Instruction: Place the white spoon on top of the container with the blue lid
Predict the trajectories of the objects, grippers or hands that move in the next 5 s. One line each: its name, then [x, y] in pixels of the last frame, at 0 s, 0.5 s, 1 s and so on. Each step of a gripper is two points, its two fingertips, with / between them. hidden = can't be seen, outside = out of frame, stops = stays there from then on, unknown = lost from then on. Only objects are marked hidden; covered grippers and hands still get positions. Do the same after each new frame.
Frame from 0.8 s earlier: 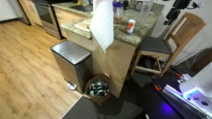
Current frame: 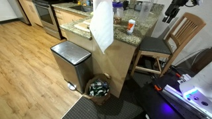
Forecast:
white plastic spoon: [132, 20] [132, 20] [132, 20] [132, 20] [132, 20] [132, 20] [132, 20] [132, 20] [132, 20] [131, 21] [137, 19]
gripper: [167, 23]/[164, 22] [151, 17]/[145, 16] [149, 16]/[141, 14] [143, 16]/[135, 15] [142, 17]/[134, 17] [140, 22]/[132, 23] [136, 22]/[129, 22] [136, 21]/[129, 21] [132, 21]/[130, 21] [131, 21]/[130, 21] [135, 19]/[135, 19]

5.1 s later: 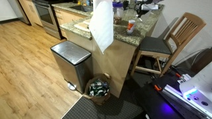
white plastic spoon: [139, 18] [148, 9] hidden hidden hidden hidden hidden hidden hidden hidden hidden
gripper: [139, 17]/[139, 17] [145, 5]/[145, 5] outside outside outside outside outside outside outside outside [119, 1]/[119, 1]

